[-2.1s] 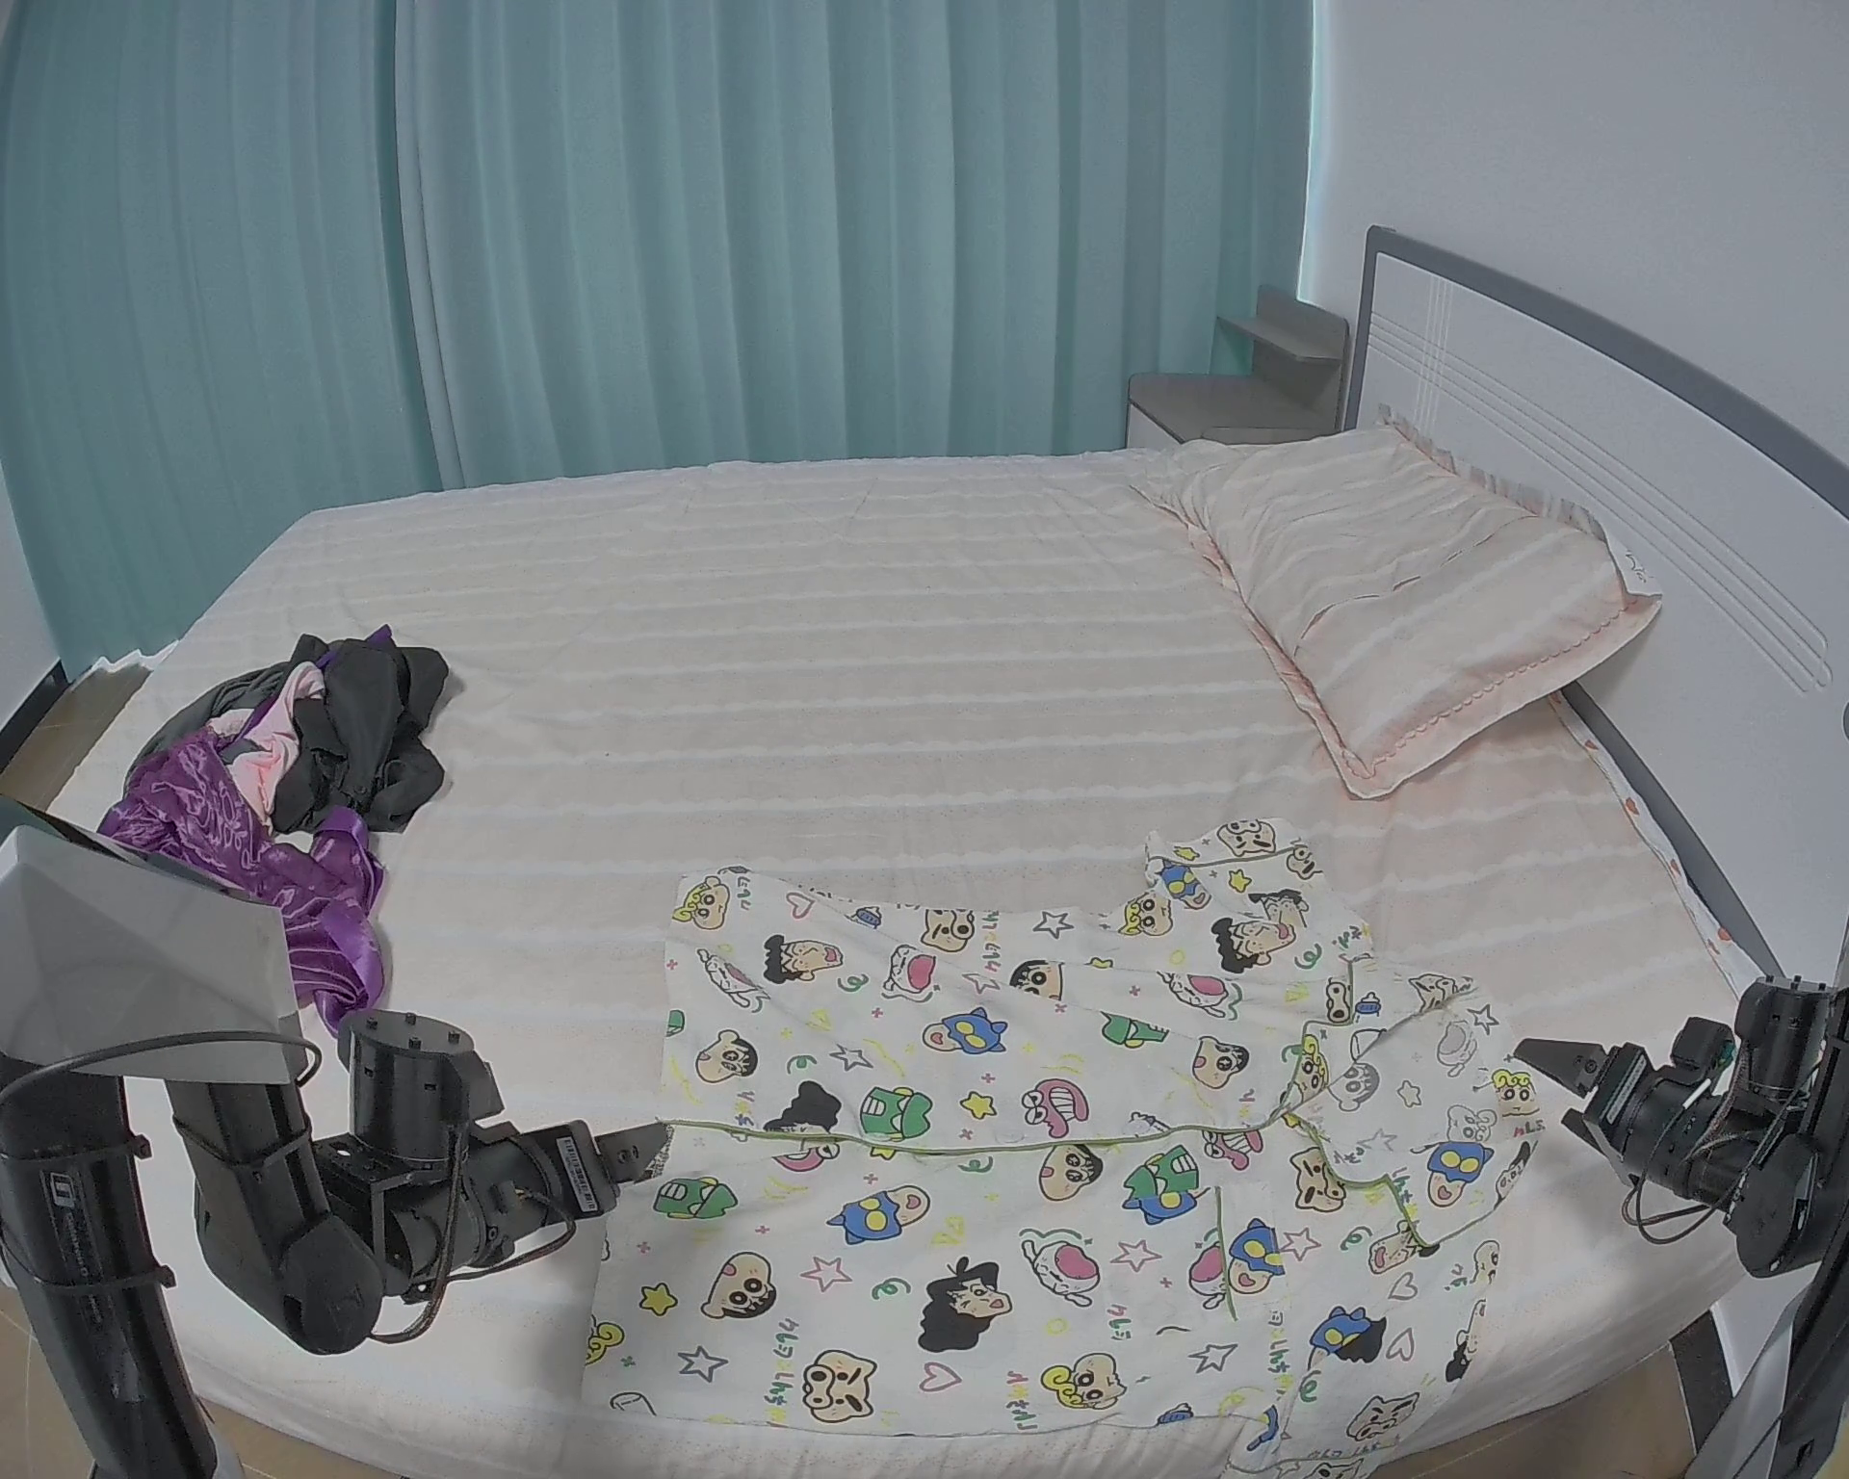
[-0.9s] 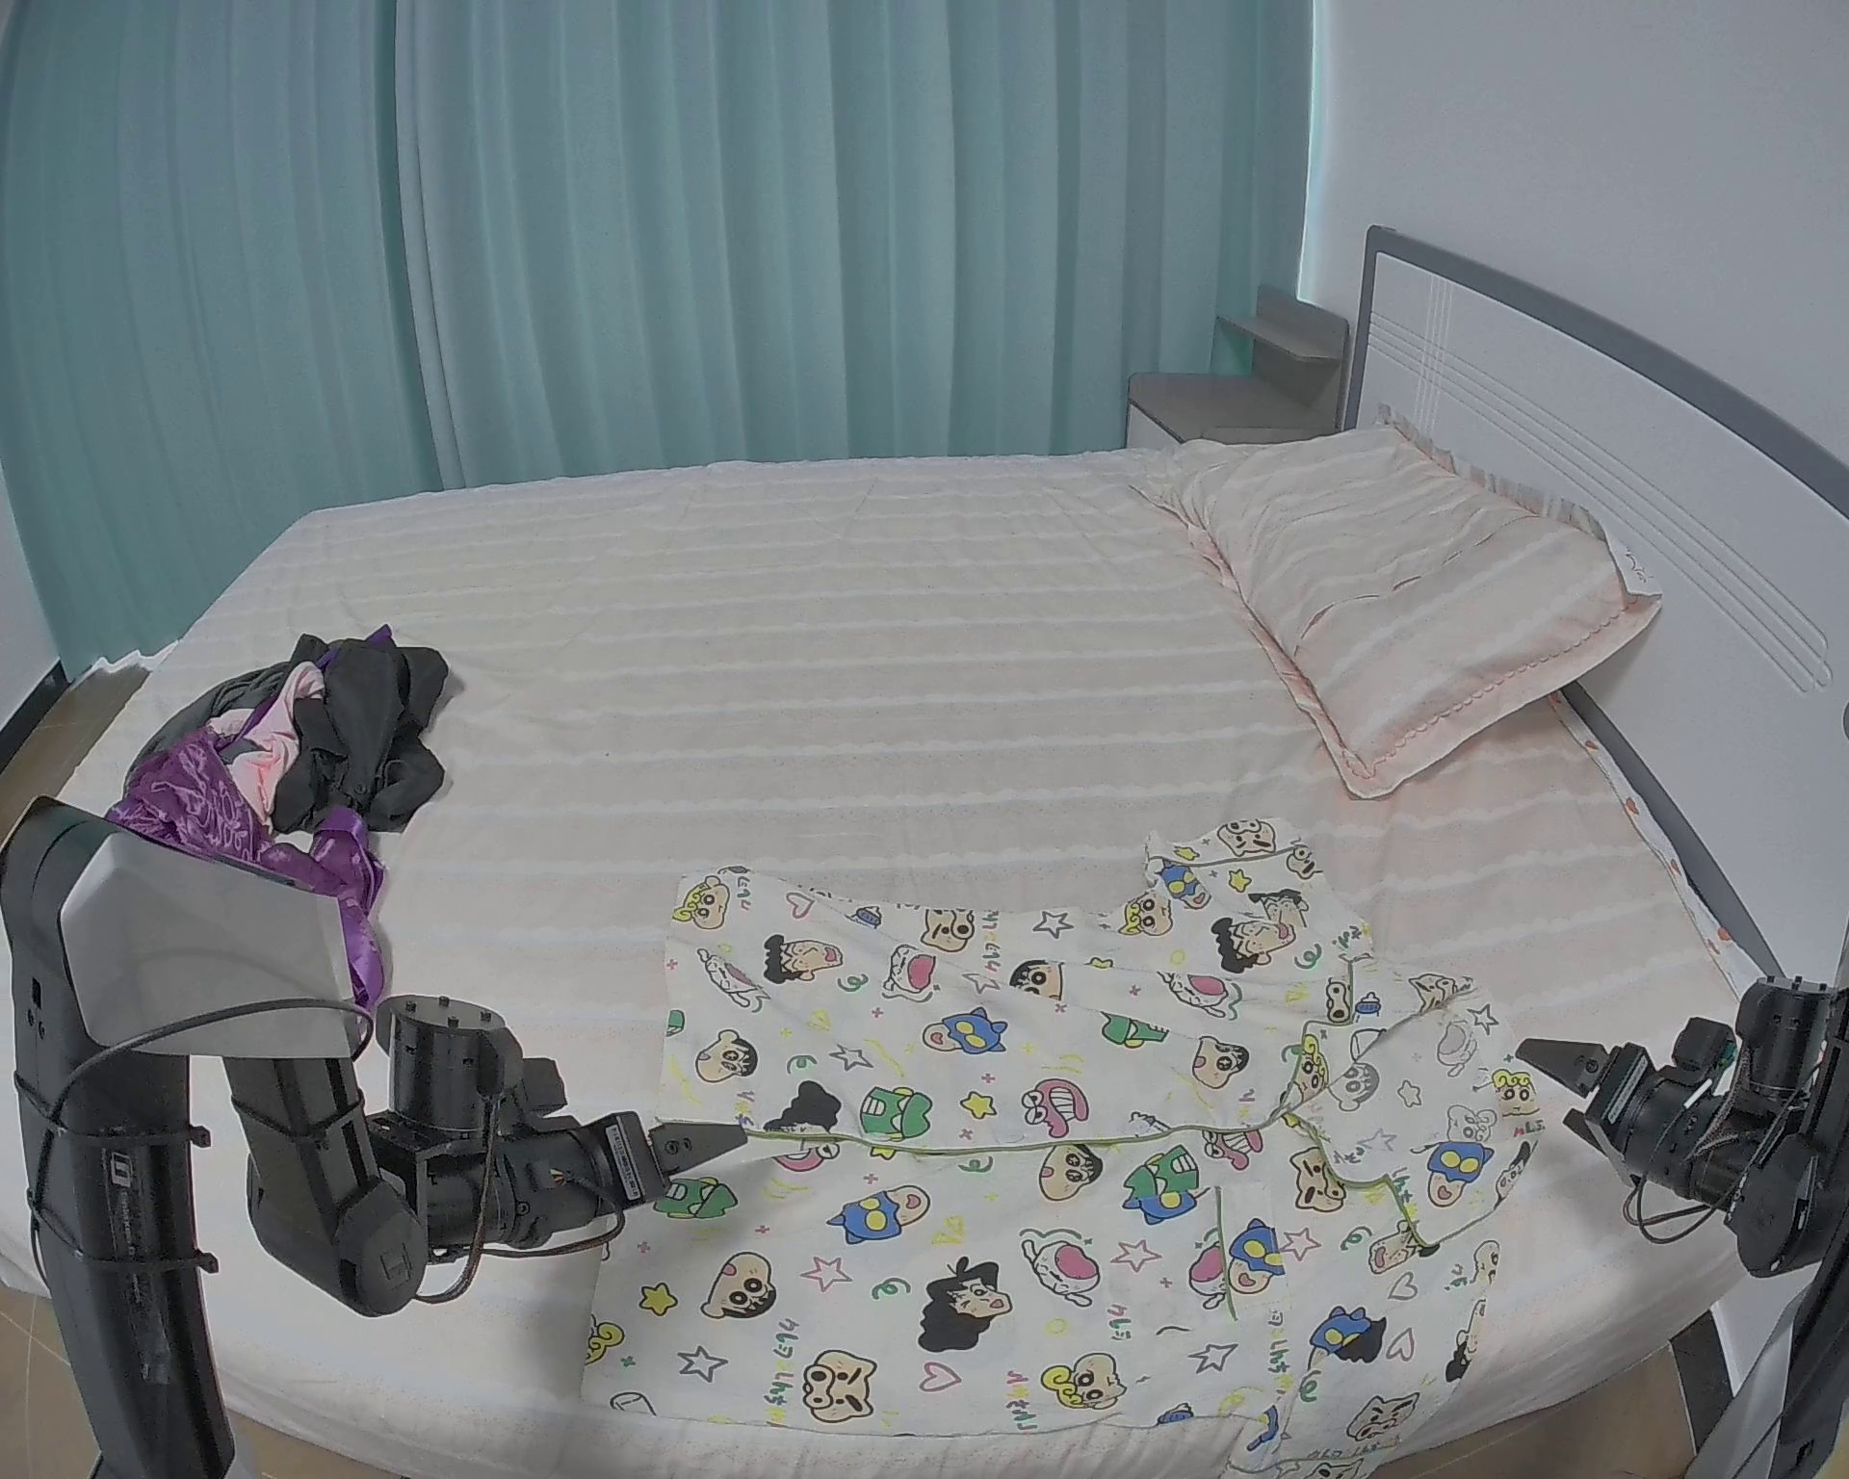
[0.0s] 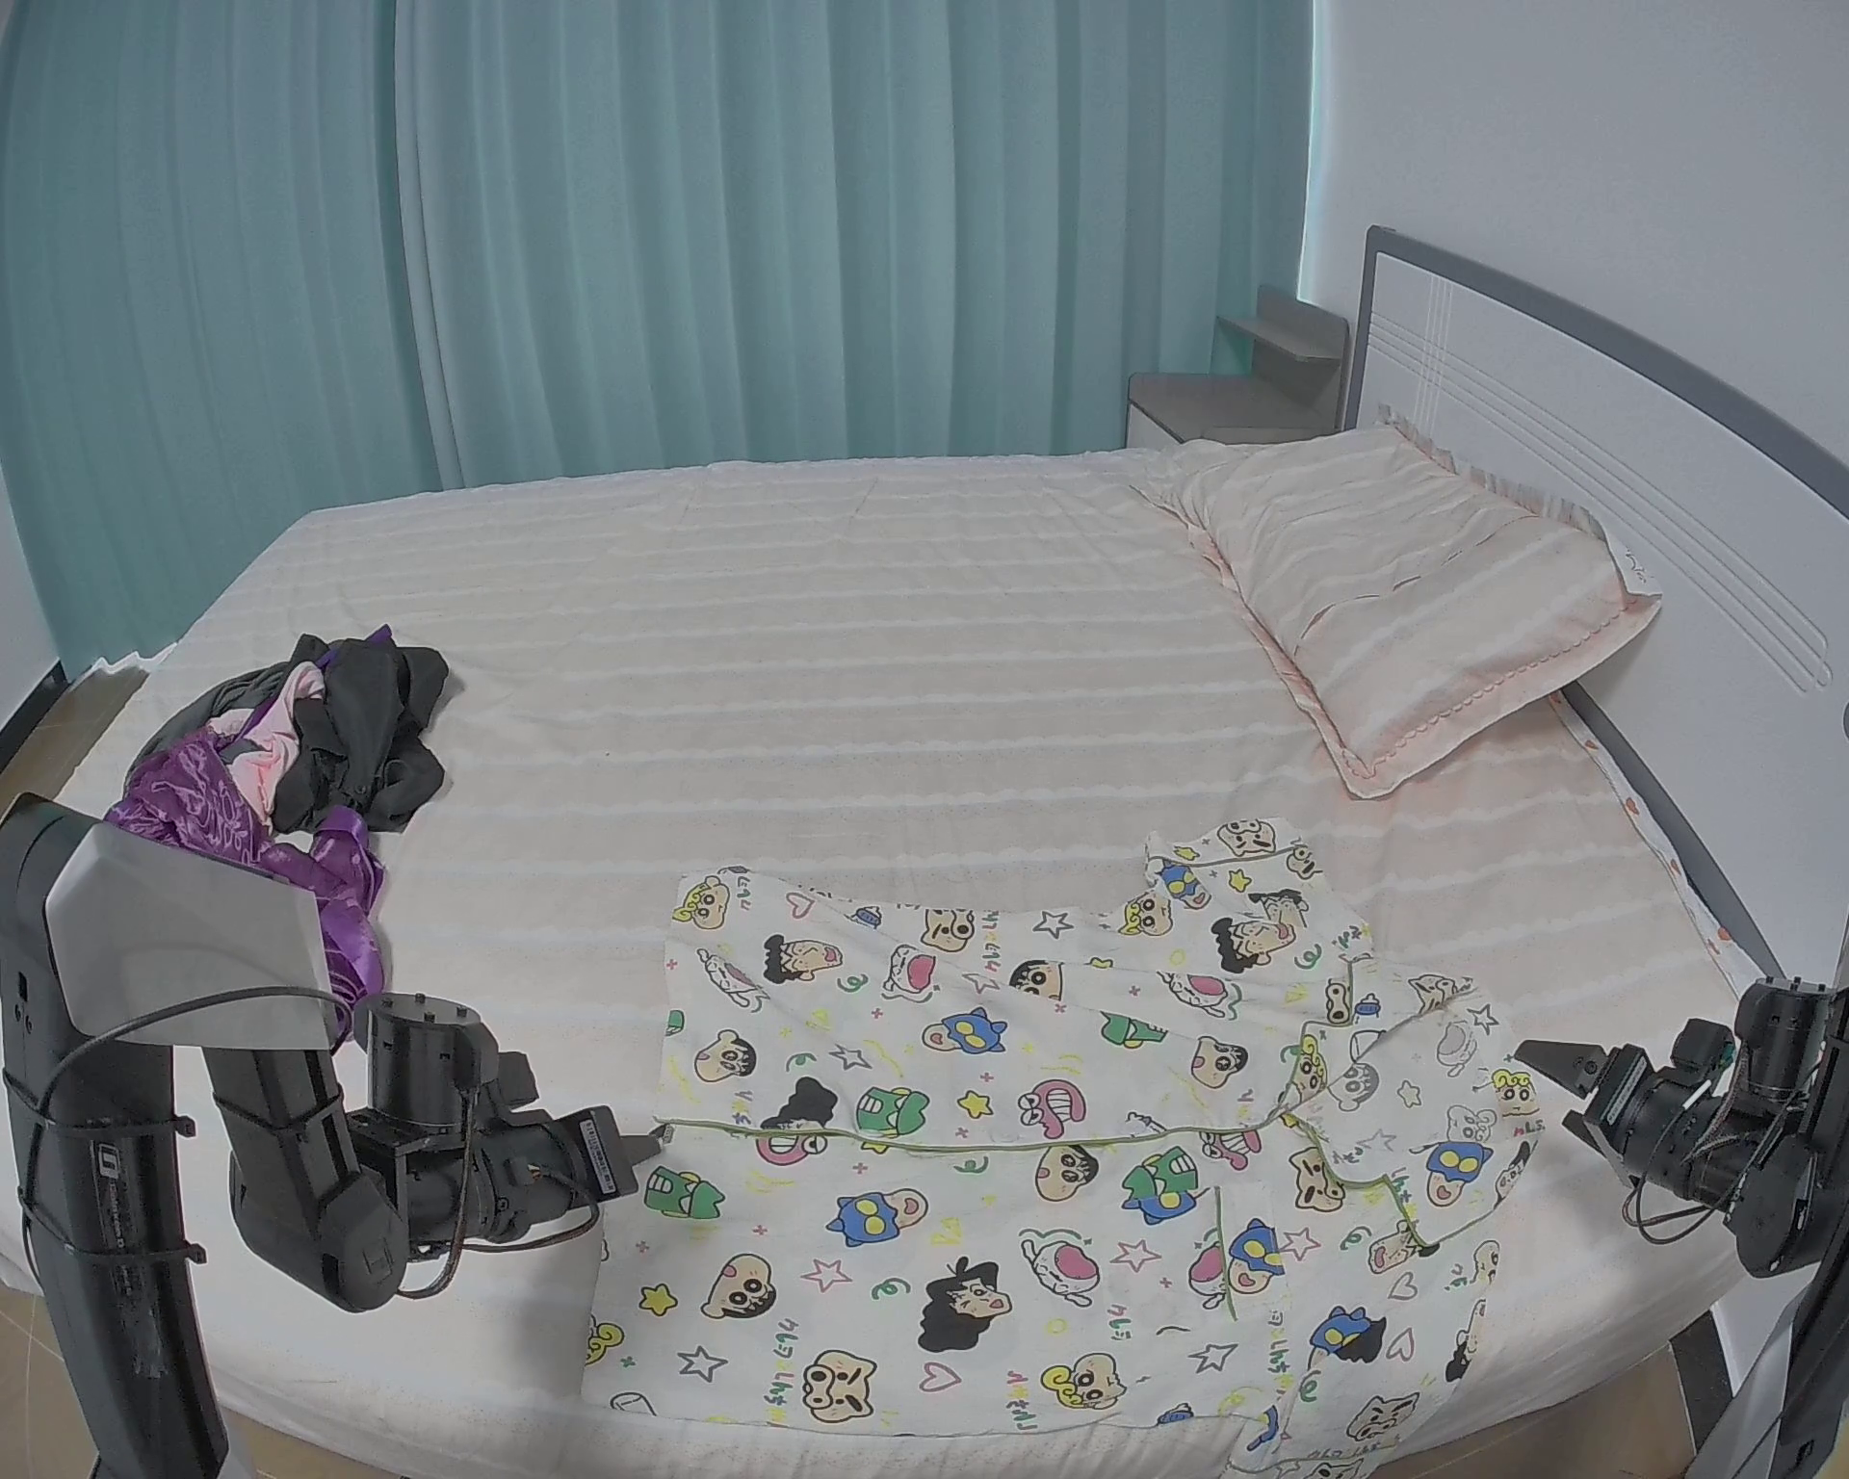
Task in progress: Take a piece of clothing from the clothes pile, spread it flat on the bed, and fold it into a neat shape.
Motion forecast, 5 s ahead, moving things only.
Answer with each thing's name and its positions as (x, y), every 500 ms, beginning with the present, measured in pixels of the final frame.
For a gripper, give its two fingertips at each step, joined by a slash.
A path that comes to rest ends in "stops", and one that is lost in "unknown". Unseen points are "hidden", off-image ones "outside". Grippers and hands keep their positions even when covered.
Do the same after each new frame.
white cartoon-print pajama shirt: (1052, 1161) (1052, 1161) (1052, 1161) (1050, 1148) (1047, 1082) (1044, 1024) stops
robot's left gripper: (647, 1143)/(652, 1141) (645, 1120)/(650, 1118) (564, 1138)/(659, 1099) (537, 1261)/(636, 1216) (553, 1315)/(666, 1279) (580, 1298)/(688, 1241) (629, 1240)/(741, 1182) (643, 1213)/(753, 1158) (674, 1199)/(679, 1197) (656, 1264)/(661, 1263) (645, 1234)/(650, 1231)
robot's right gripper: (1524, 1052)/(1569, 1118) (1524, 1051)/(1569, 1118) (1525, 1051)/(1571, 1117) (1514, 1108)/(1573, 1162) (1503, 1140)/(1570, 1185) (1483, 1149)/(1553, 1187) stops

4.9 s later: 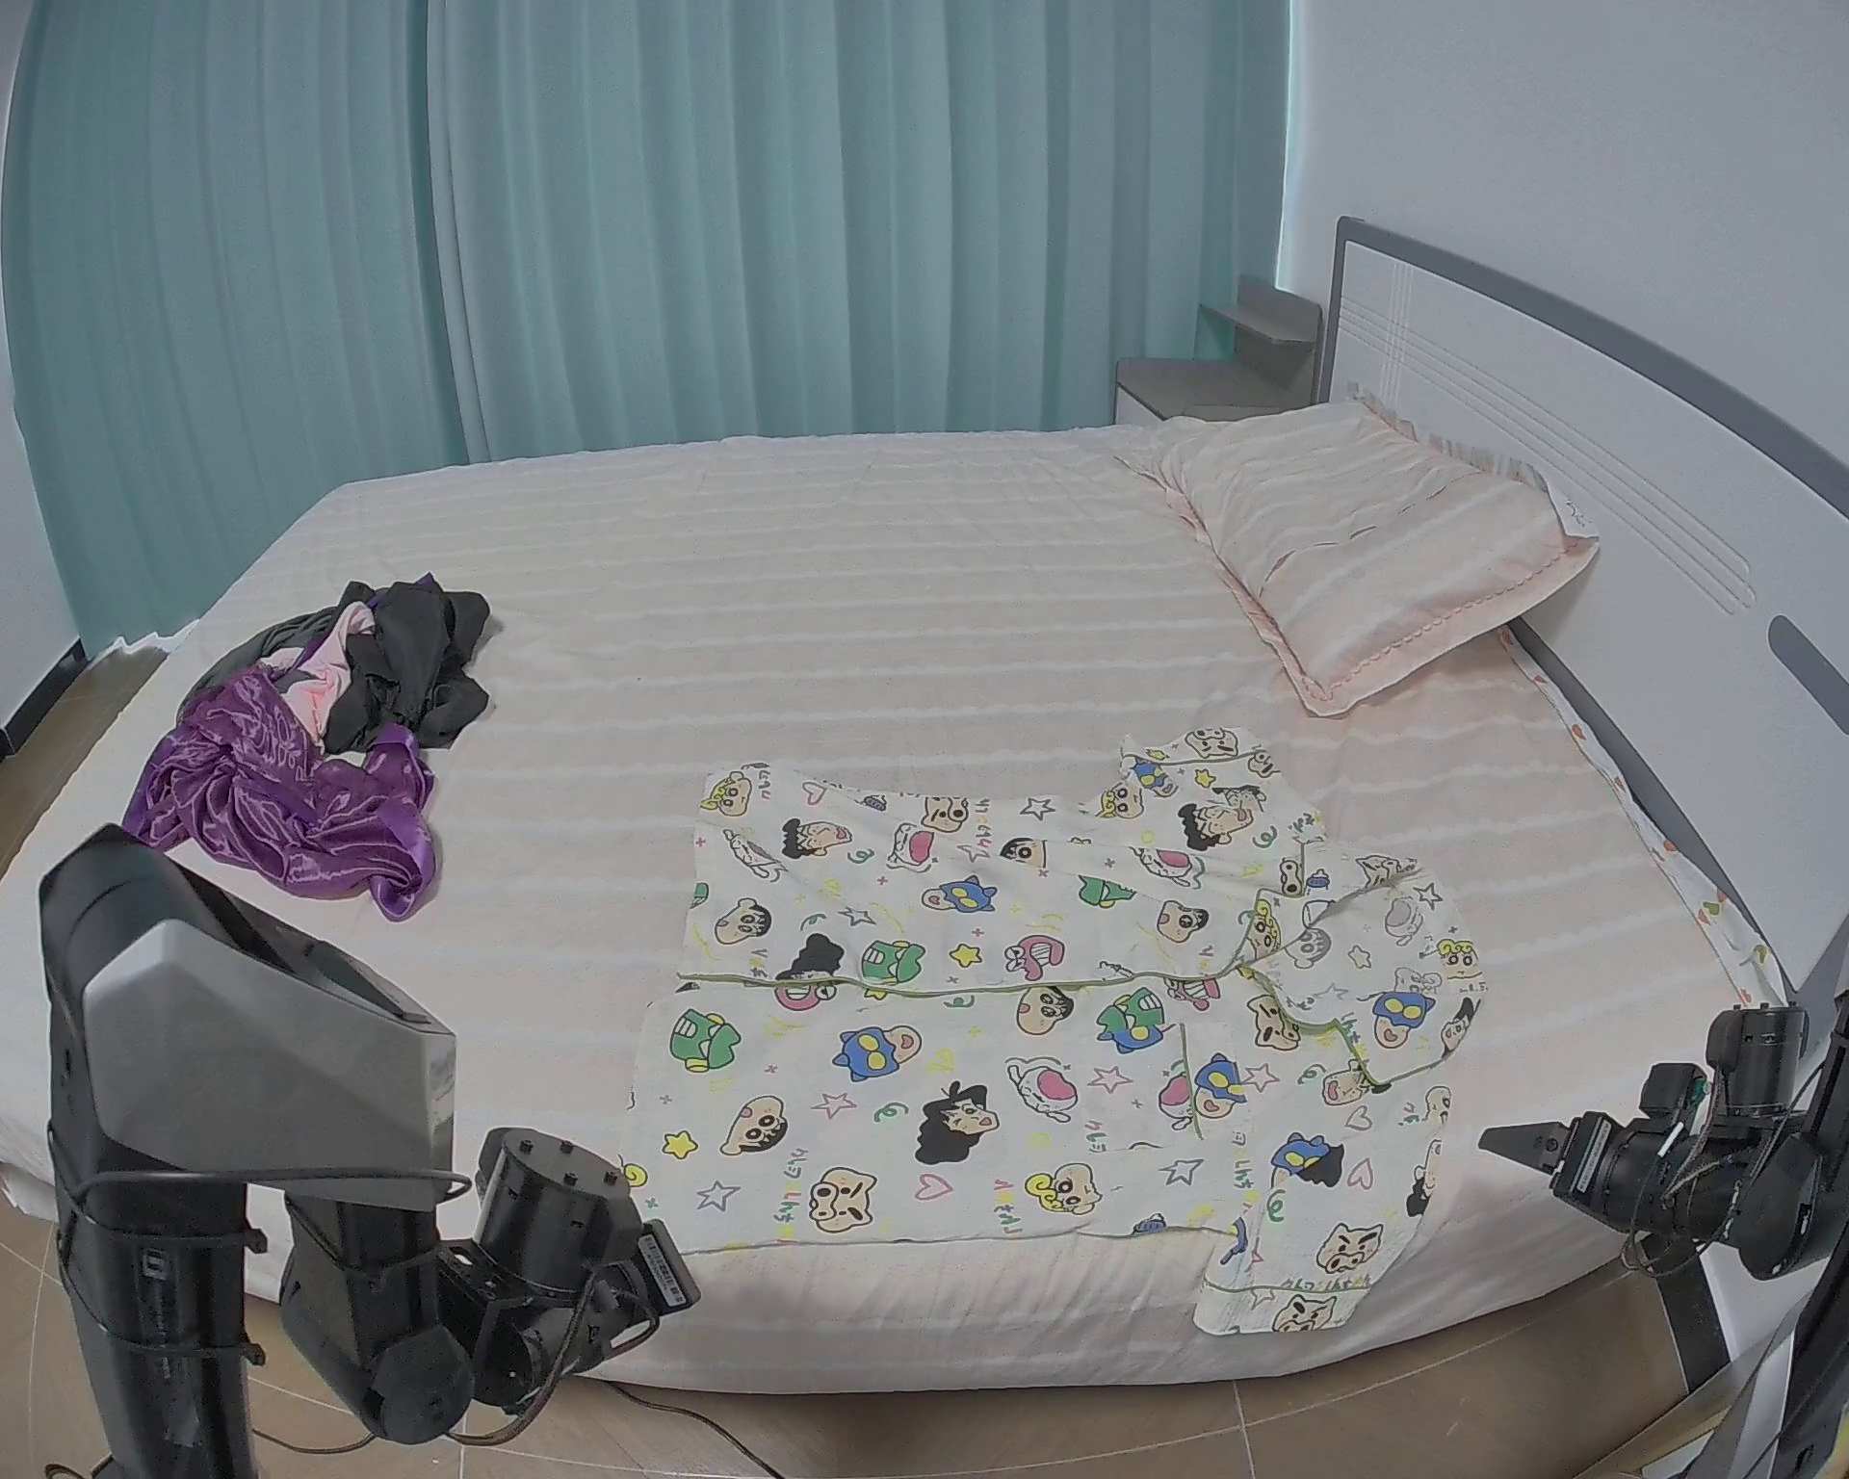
white cartoon-print pajama shirt: (1040, 1014) (1042, 1063) (1044, 1112) (1048, 1155) (1045, 1194) (1018, 1208) (986, 1232) stops
robot's left gripper: (648, 1252)/(653, 1250) (648, 1186)/(653, 1183) (647, 1178)/(652, 1175) (644, 1183)/(650, 1180) (651, 1193)/(656, 1190) (673, 1201)/(678, 1198) (654, 1153)/(659, 1150) (648, 1202)/(652, 1199) stops
robot's right gripper: (1487, 1139)/(1555, 1180) (1486, 1140)/(1555, 1181) (1486, 1139)/(1555, 1180) (1486, 1139)/(1555, 1180) (1488, 1132)/(1556, 1173) (1483, 1028)/(1549, 1079) (1369, 932)/(1447, 982) (1317, 893)/(1395, 942) (1246, 882)/(1326, 929) (1195, 915)/(1274, 955) (1266, 895)/(1270, 897)

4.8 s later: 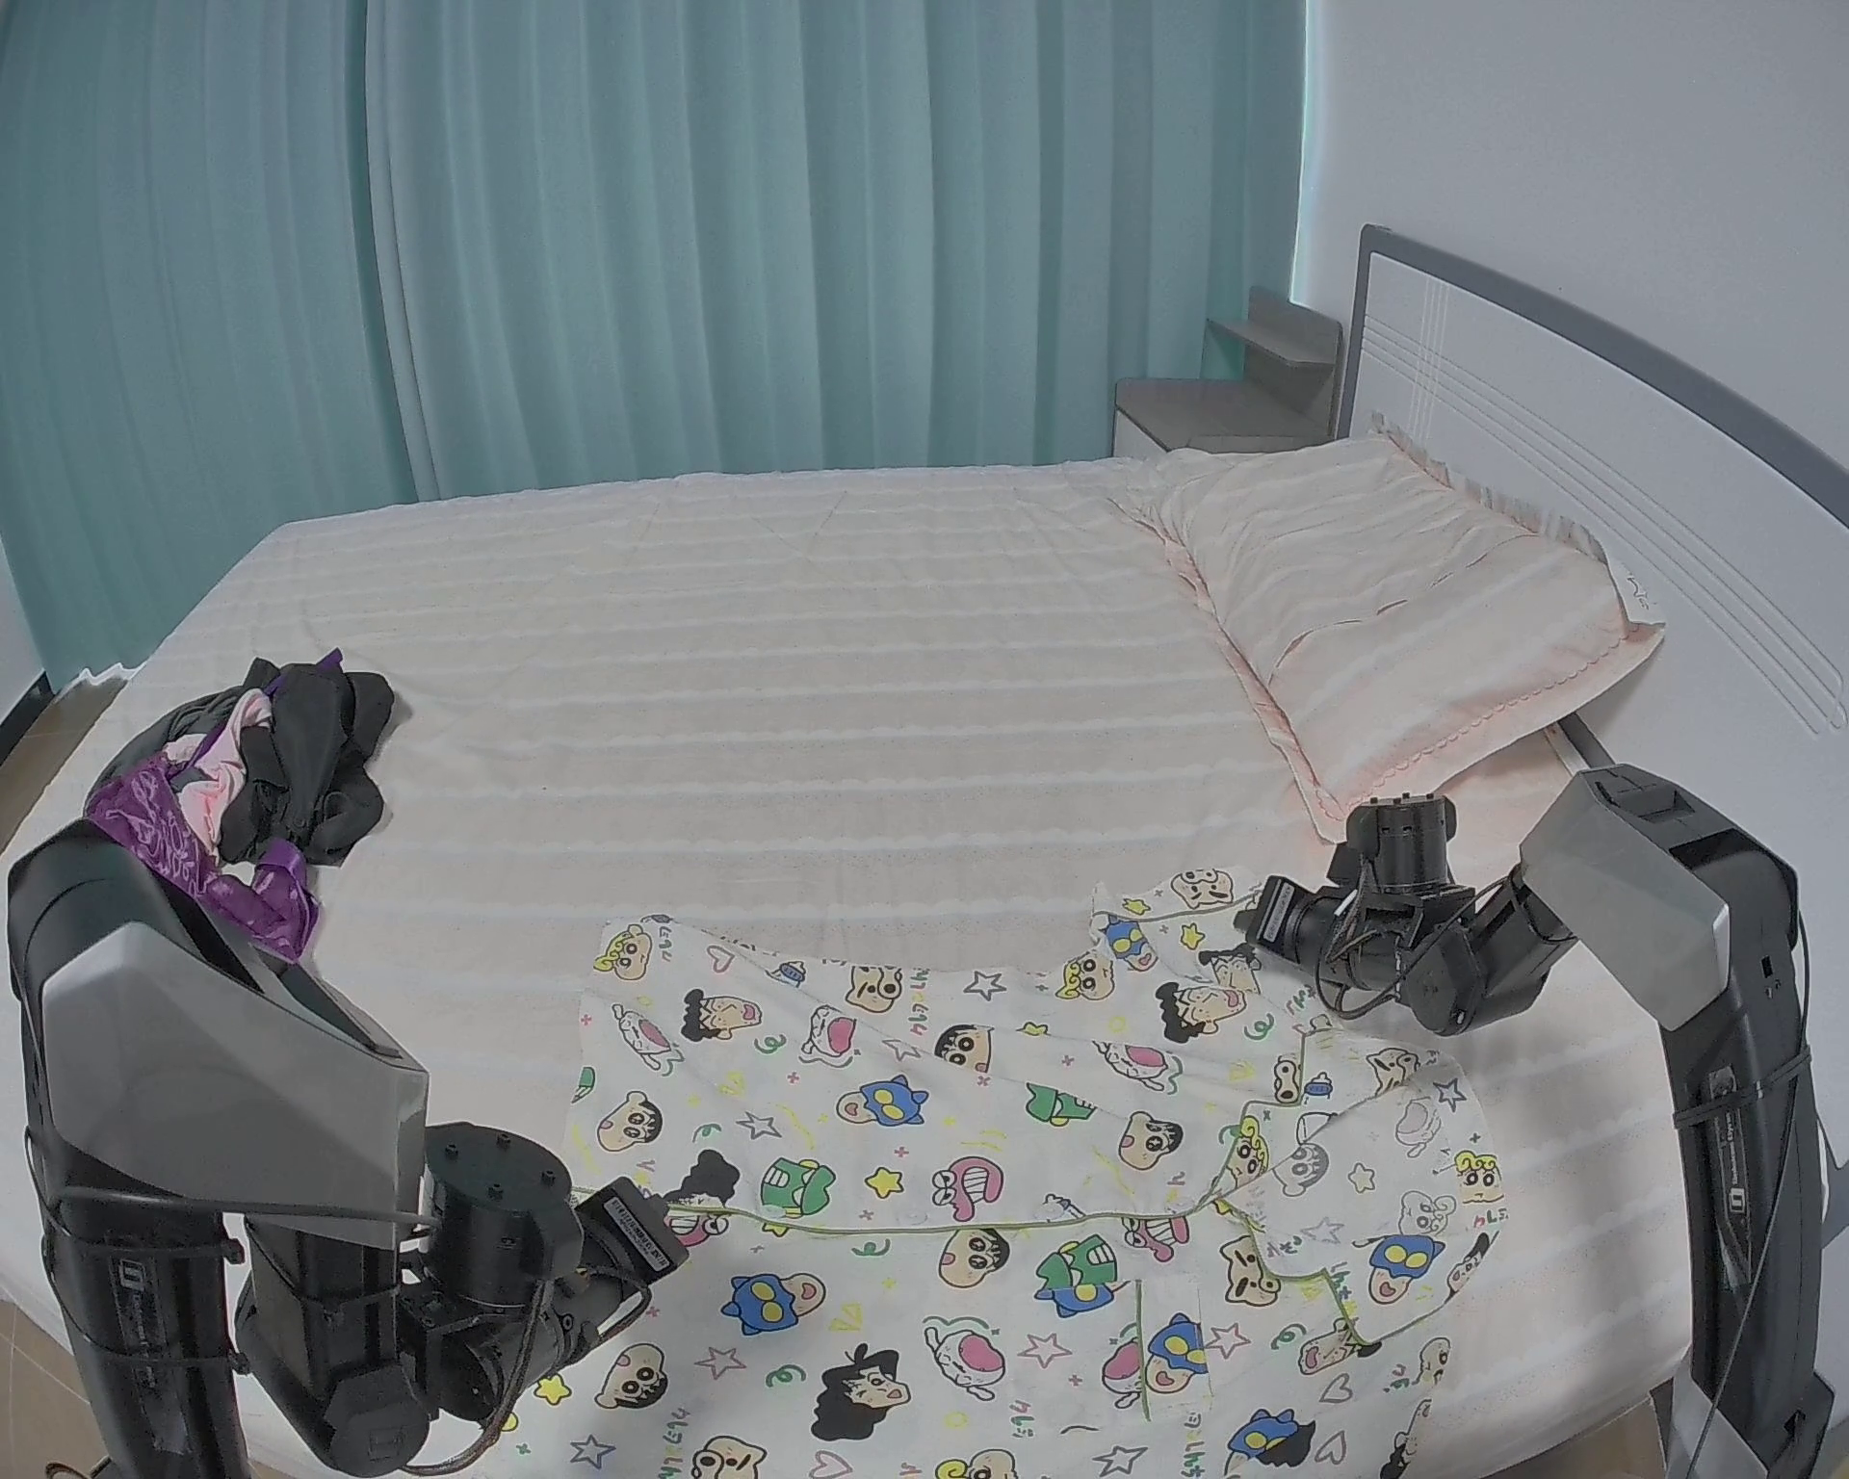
white cartoon-print pajama shirt: (976, 1236) (979, 1227) (979, 1225) (979, 1225) (979, 1223) (979, 1222) (978, 1216) (977, 1207) (979, 1124) (979, 1048) (978, 1032)
robot's left gripper: (653, 1204)/(657, 1201) (649, 1203)/(654, 1200) (645, 1201)/(650, 1198) (645, 1201)/(650, 1198) (645, 1201)/(650, 1198) (642, 1199)/(647, 1196) (636, 1198)/(640, 1194) (628, 1200)/(633, 1197) (625, 1210)/(630, 1207) (655, 1206)/(660, 1203) (634, 1168)/(638, 1165)
robot's right gripper: (1243, 919)/(1252, 924) (1284, 850)/(1287, 852) (1293, 821)/(1298, 824) (1230, 820)/(1306, 876) (1244, 850)/(1256, 858) (1286, 801)/(1290, 805) (1263, 782)/(1338, 841) (1319, 852)/(1399, 914) (1393, 950)/(1474, 1025) (1374, 1105)/(1456, 1160) (1361, 1136)/(1451, 1183)

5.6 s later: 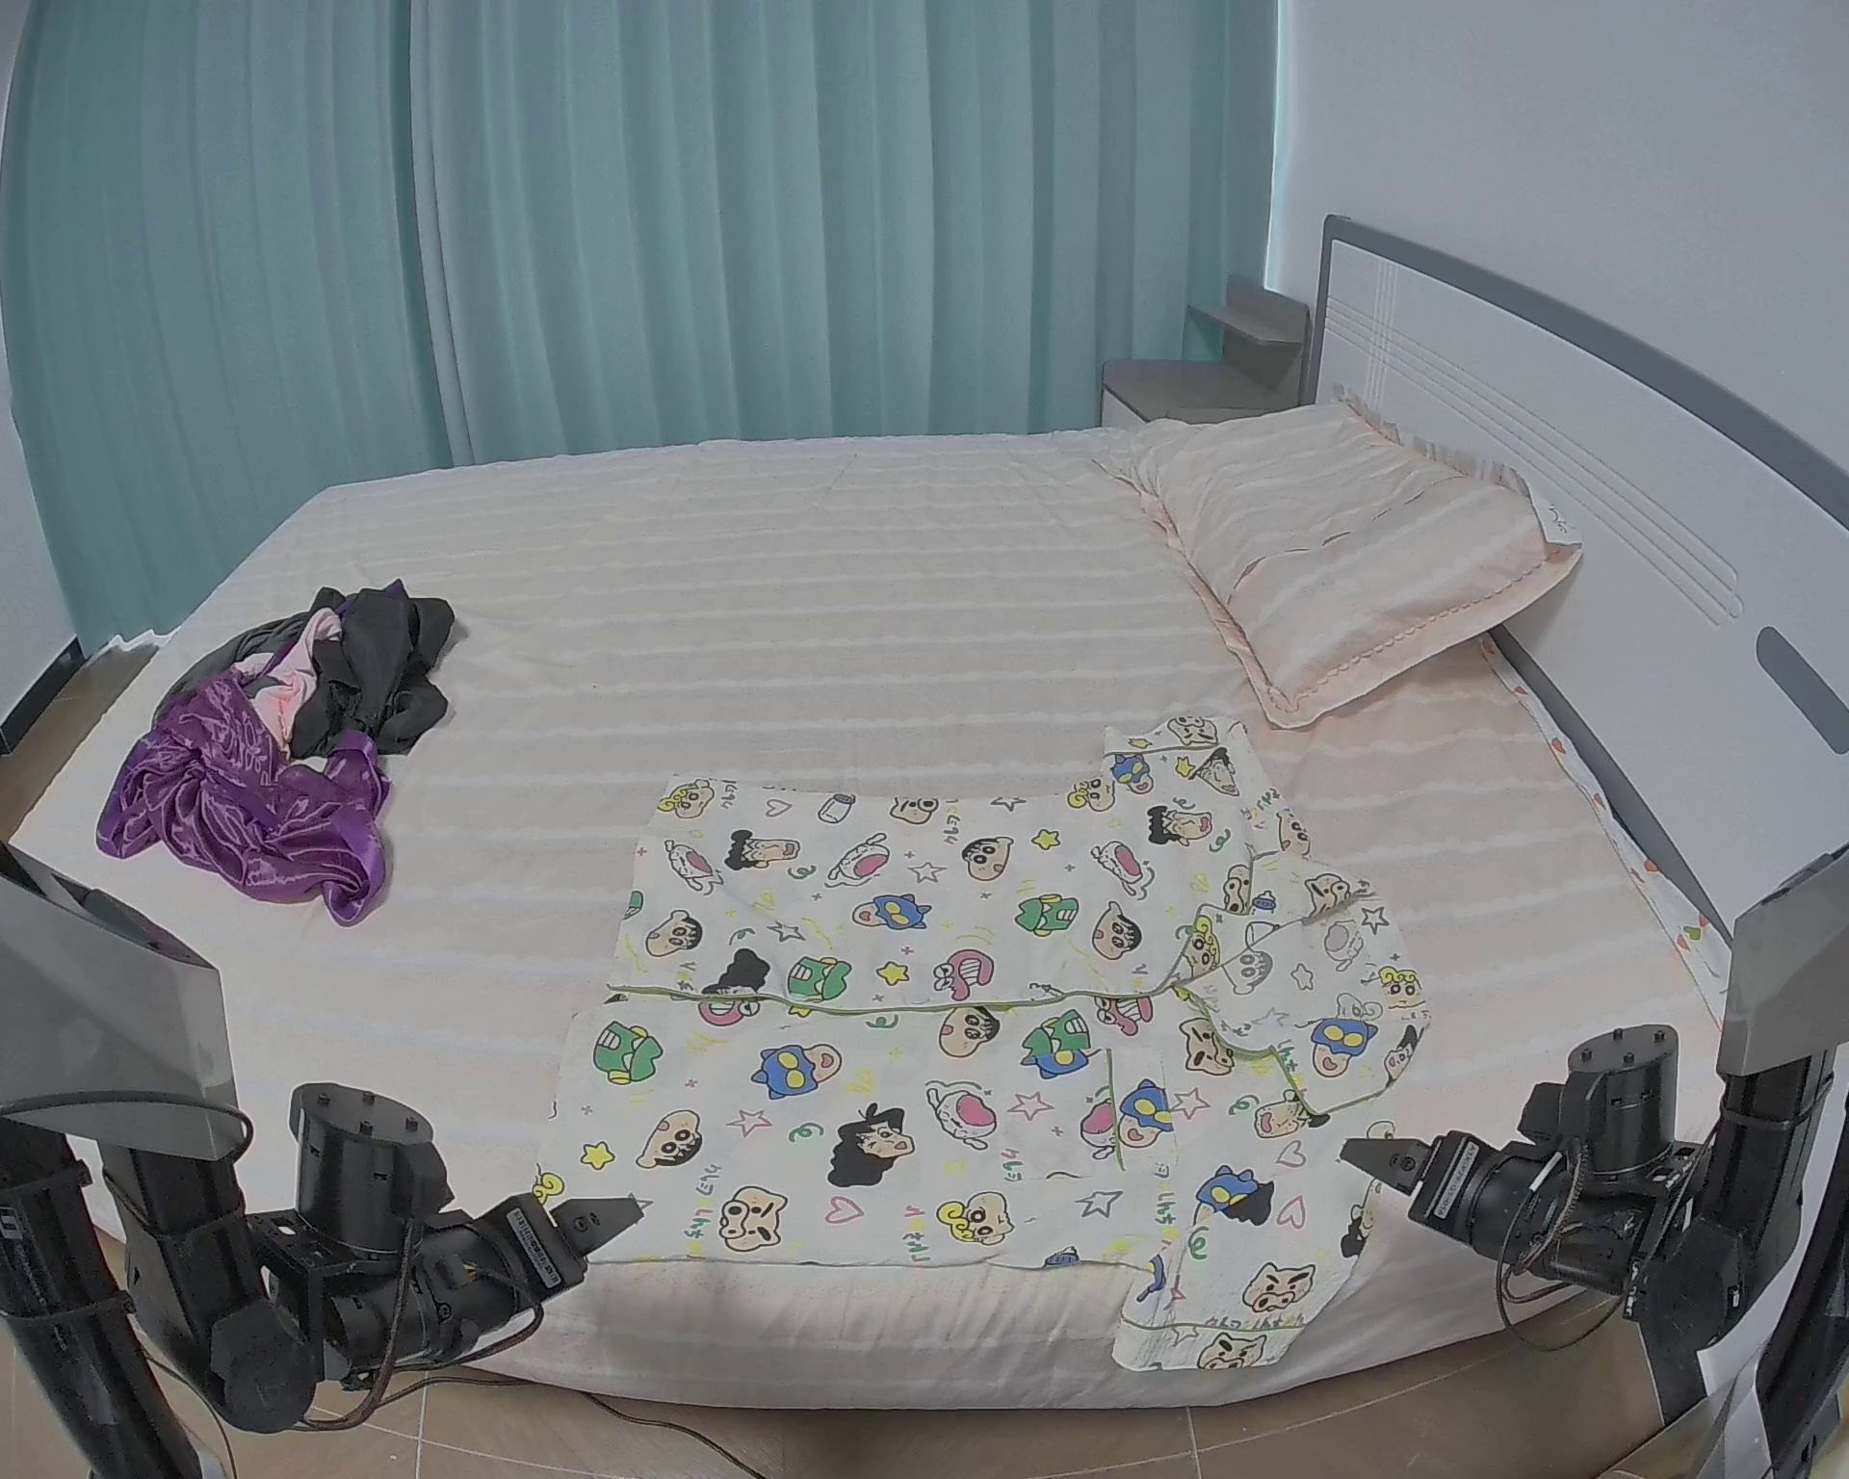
white cartoon-print pajama shirt: (976, 1028) (976, 1028) (976, 1028) (976, 1028) (978, 1028) (983, 1024) (989, 1017) (993, 1007) (996, 996) stops
robot's left gripper: (530, 1271)/(633, 1212) (507, 1281)/(611, 1221) (526, 1255)/(627, 1194) (546, 1230)/(647, 1169) (590, 1188)/(594, 1185) (574, 1136)/(579, 1133) (558, 1117)/(562, 1113) stops
robot's right gripper: (1350, 1149)/(1439, 1196) (1348, 1153)/(1437, 1200) (1348, 1133)/(1432, 1187) (1351, 1131)/(1434, 1185) (1348, 1127)/(1431, 1181) (1333, 1082)/(1418, 1129) (1295, 1135)/(1386, 1168) (1325, 1099)/(1329, 1101) (1347, 1029)/(1351, 1032) (1355, 1031)/(1433, 1075) (1394, 1063)/(1464, 1106)

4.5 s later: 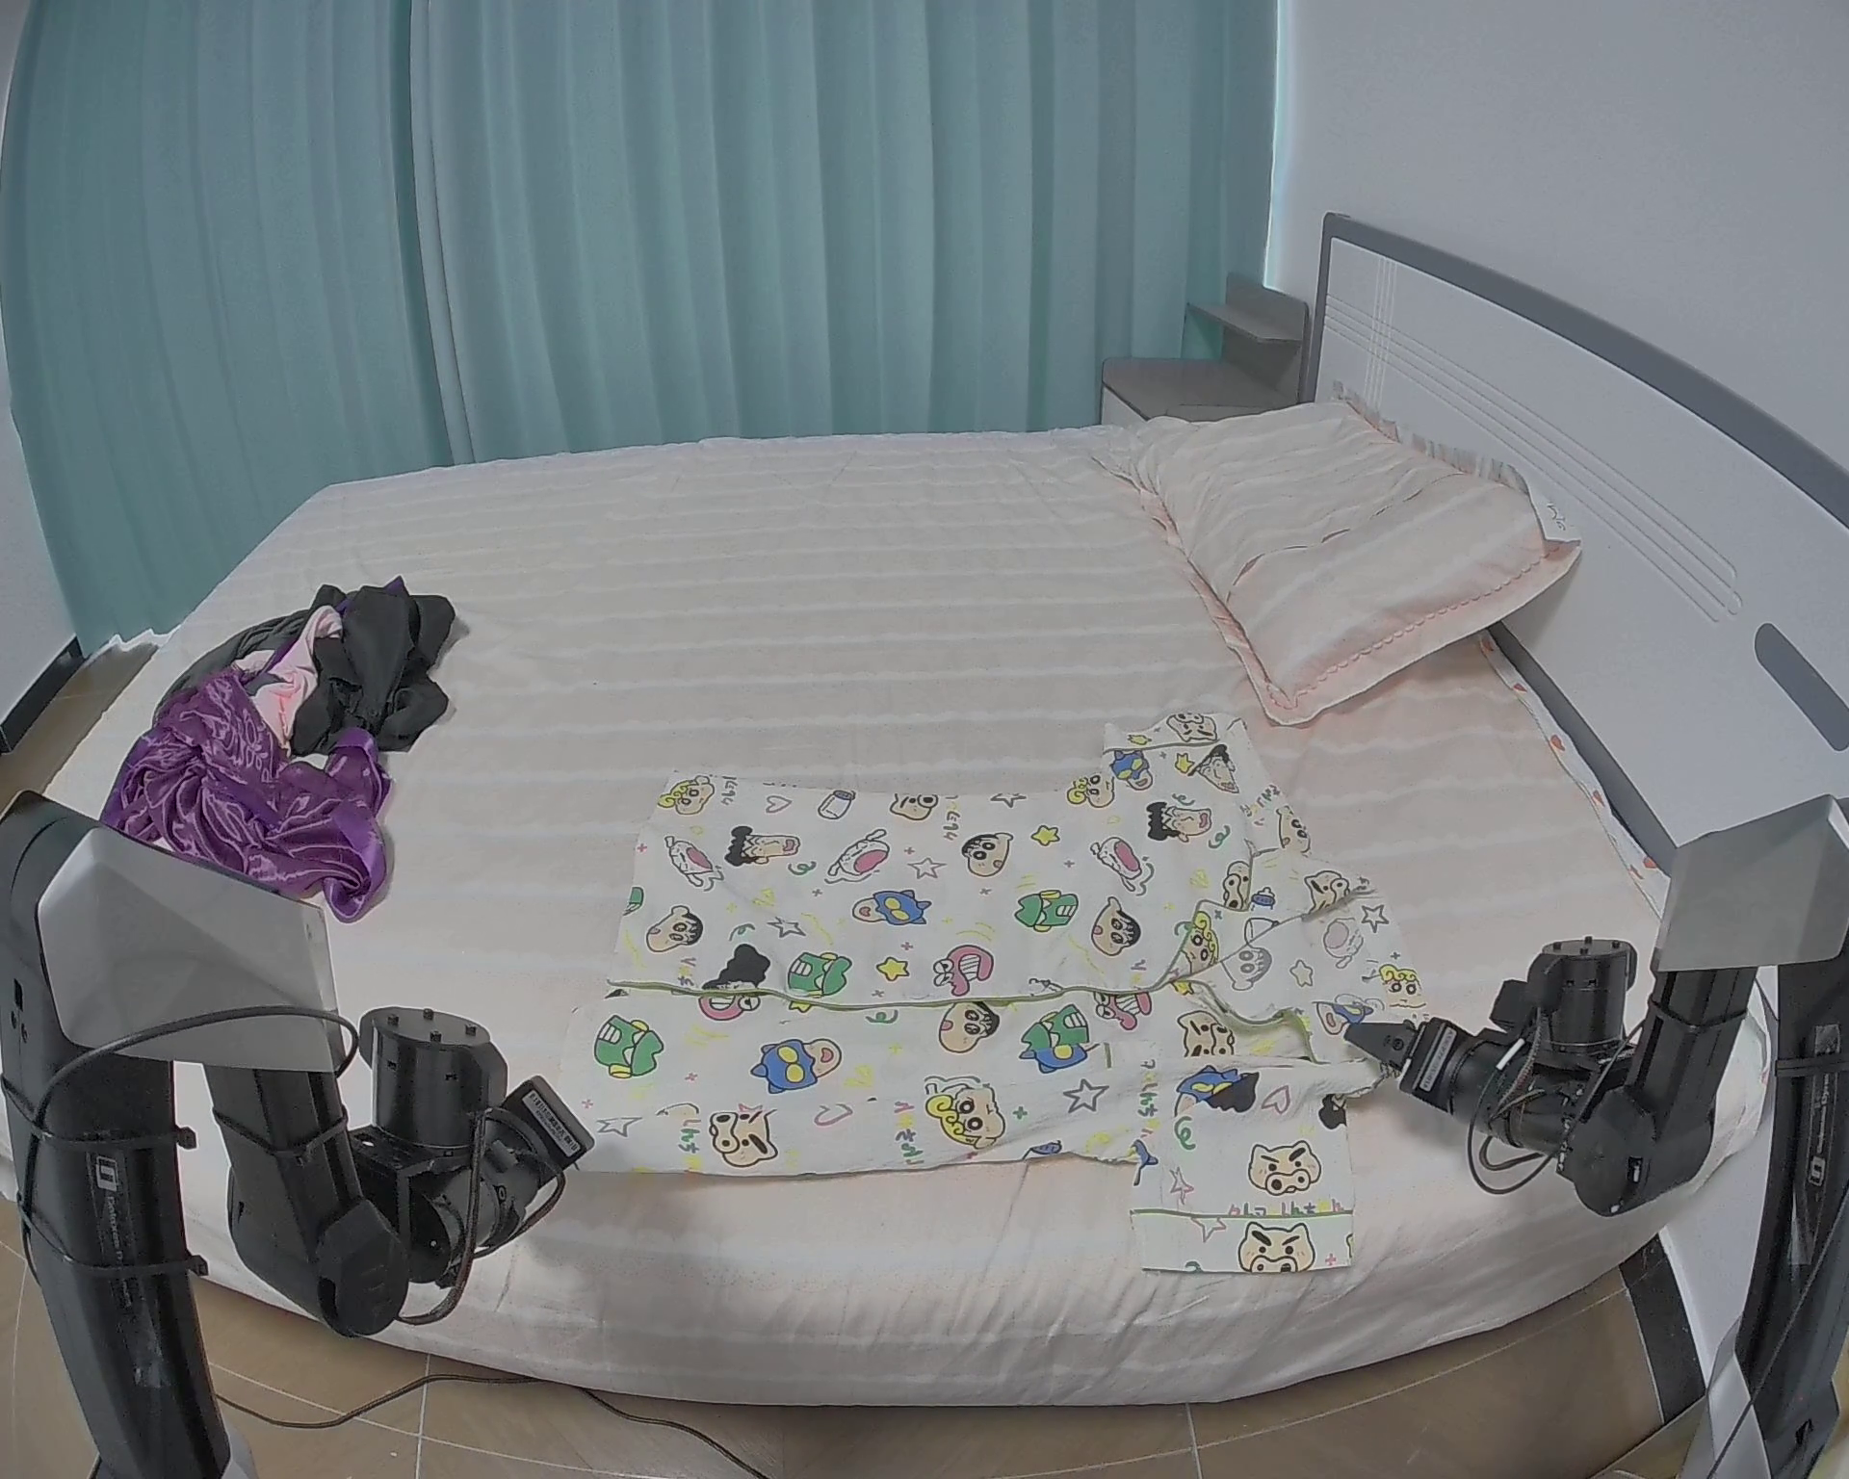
white cartoon-print pajama shirt: (1000, 985) (1000, 985) (1000, 985) (1000, 985) (998, 989) (995, 1003) (988, 1023) (982, 1049) (979, 1075) stops
robot's left gripper: (551, 1123)/(556, 1119) (551, 1124)/(555, 1121) (550, 1130)/(554, 1127) (549, 1132)/(554, 1128) (553, 1133)/(557, 1130) (554, 1142)/(558, 1139) (542, 1176)/(547, 1173) (533, 1234)/(538, 1232) (521, 1273)/(527, 1272) (506, 1325)/(512, 1325) (515, 1197)/(521, 1194)
robot's right gripper: (1355, 1031)/(1433, 1075) (1394, 1063)/(1464, 1106) (1277, 1234)/(1361, 1242) (1243, 1228)/(1325, 1232) (1293, 1232)/(1298, 1232) (1327, 1249)/(1332, 1249) (1362, 1296)/(1366, 1295) (1387, 1332)/(1392, 1330) (1394, 1369)/(1399, 1367) (1397, 1390)/(1402, 1387) (1402, 1268)/(1407, 1266)

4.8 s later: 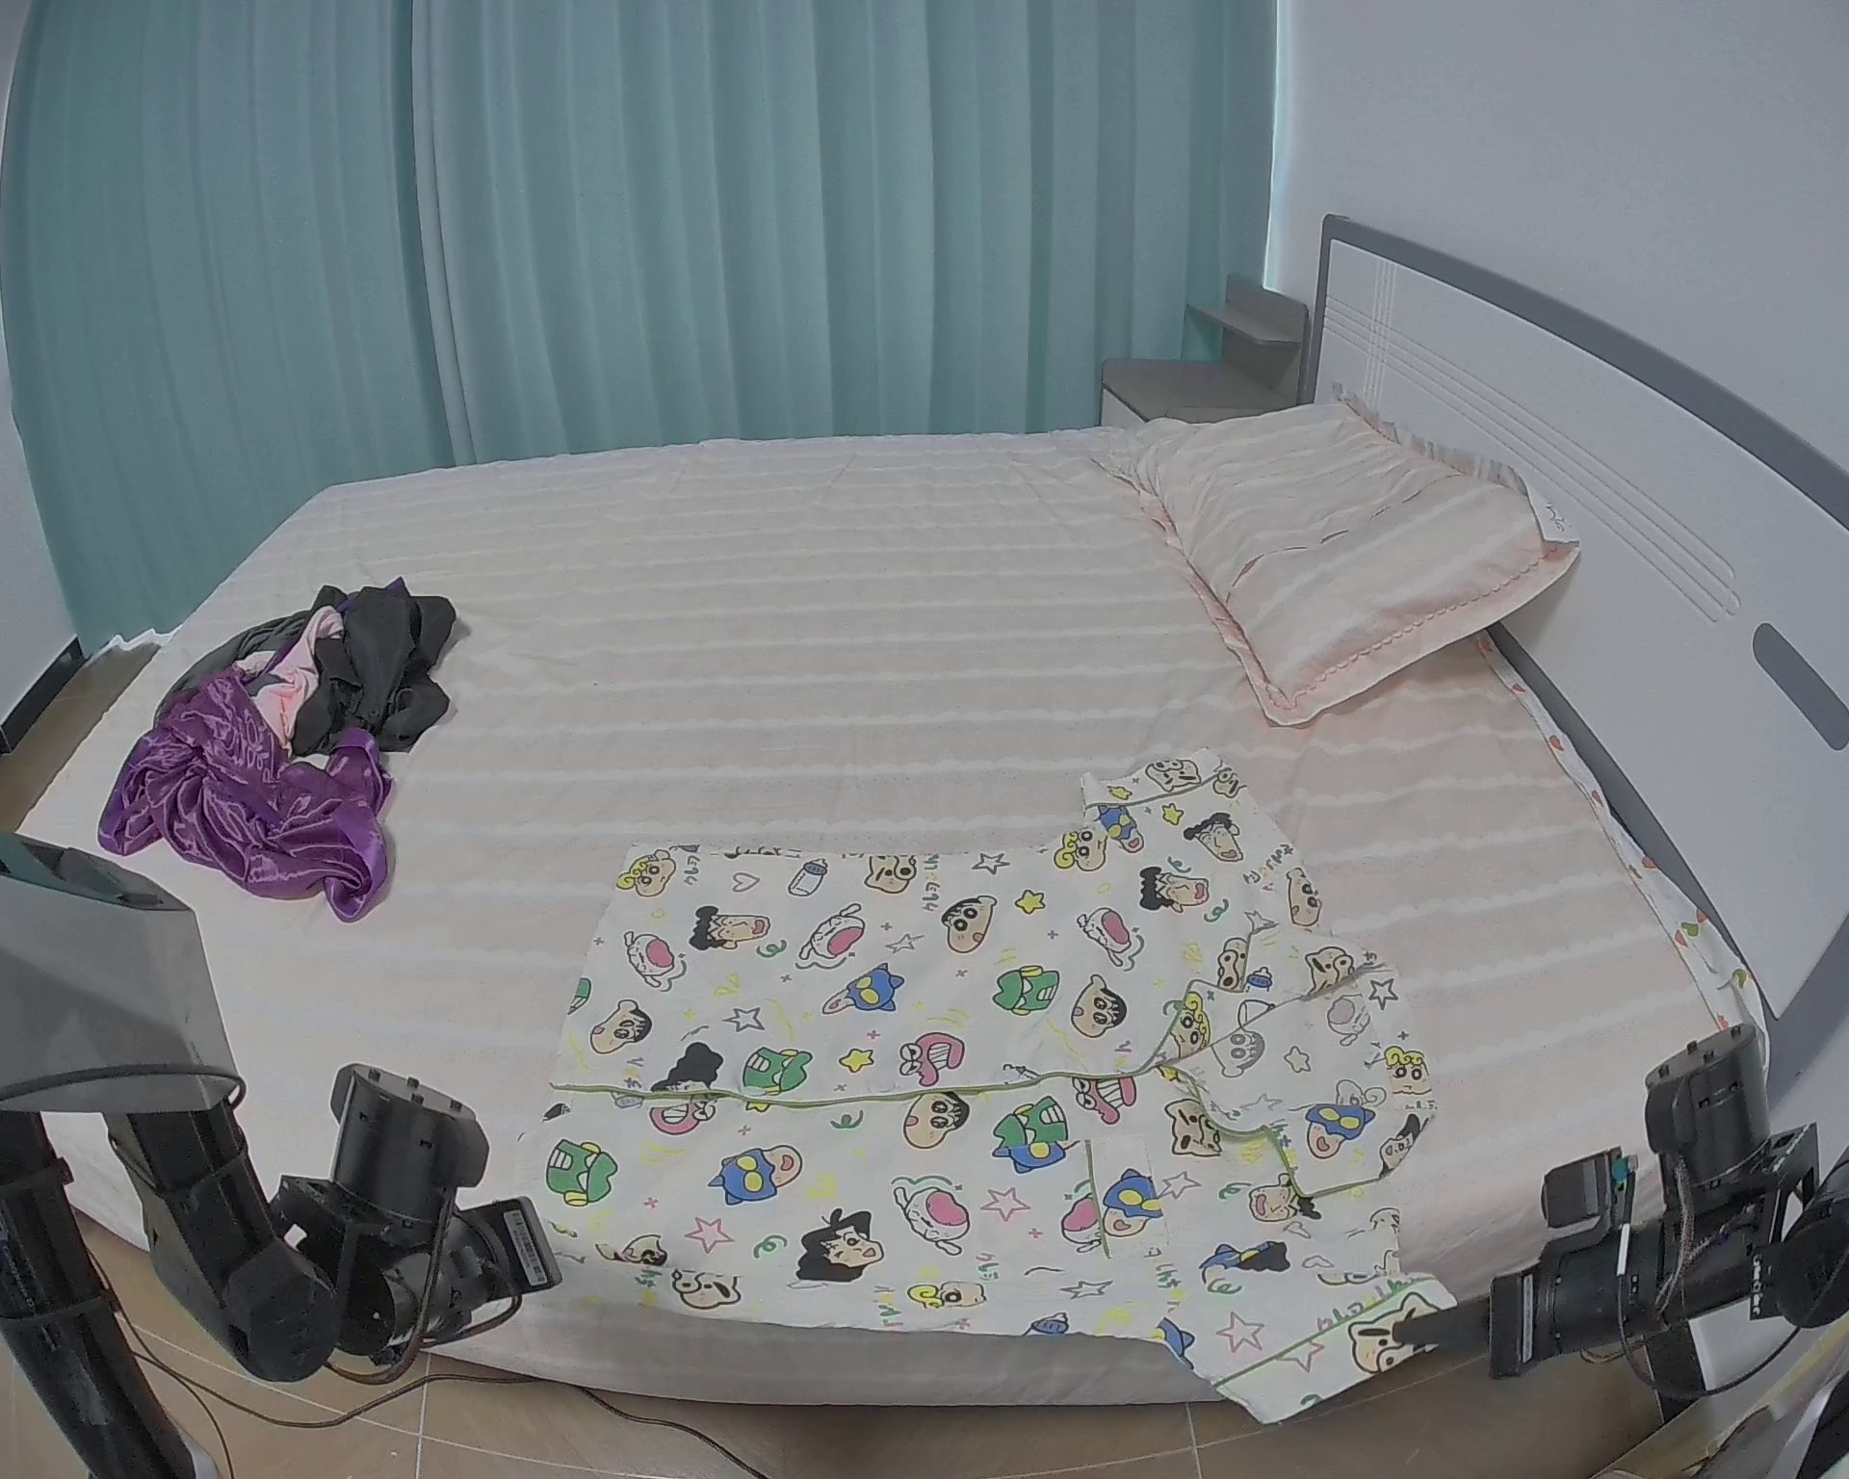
white cartoon-print pajama shirt: (979, 1098) (986, 1065) (993, 1032) (992, 1019) stops
robot's left gripper: (509, 1239)/(515, 1238) (544, 1139)/(550, 1136) (567, 1088)/(572, 1084) (586, 1047)/(590, 1042) (588, 1038)/(591, 1033) (557, 1075)/(626, 997) (516, 1100)/(585, 994) (509, 1102)/(574, 985) (514, 1114)/(578, 999) (513, 1121)/(576, 1007) (515, 1134)/(580, 1022)
robot's right gripper: (1398, 1331)/(1403, 1329) (1393, 1177)/(1398, 1177) (1371, 1075)/(1376, 1077) (1356, 1005)/(1360, 1007) (1344, 982)/(1348, 984) (1305, 978)/(1370, 1037) (1288, 948)/(1360, 1046) (1241, 970)/(1314, 1061) (1264, 1027)/(1277, 1043) (1299, 1026)/(1303, 1030) (1318, 1086)/(1323, 1089)

